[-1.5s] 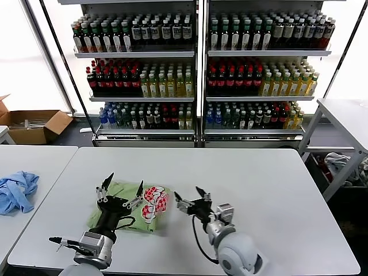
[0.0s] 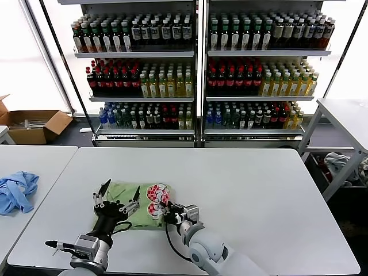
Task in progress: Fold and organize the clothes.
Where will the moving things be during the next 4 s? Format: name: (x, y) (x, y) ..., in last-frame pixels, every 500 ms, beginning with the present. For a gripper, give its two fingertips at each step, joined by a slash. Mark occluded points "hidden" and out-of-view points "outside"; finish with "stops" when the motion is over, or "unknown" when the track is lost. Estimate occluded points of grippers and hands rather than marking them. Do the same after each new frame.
folded green printed shirt: (135, 206) (160, 206) (186, 207) (191, 207) stops
robot's left gripper: (111, 180)/(139, 186) (109, 181)/(137, 187) (113, 185)/(141, 192) (120, 189)/(147, 196) (114, 197)/(141, 203) (105, 209)/(133, 212) (103, 214)/(131, 217) (102, 215)/(130, 217) (100, 216)/(127, 218)
robot's right gripper: (164, 204)/(159, 206) (181, 200)/(180, 201) (221, 200)/(217, 201) (251, 184)/(233, 188) (289, 207)/(260, 211) (301, 228)/(271, 231) (303, 233)/(273, 236) (303, 234)/(272, 236) (303, 238)/(272, 240)

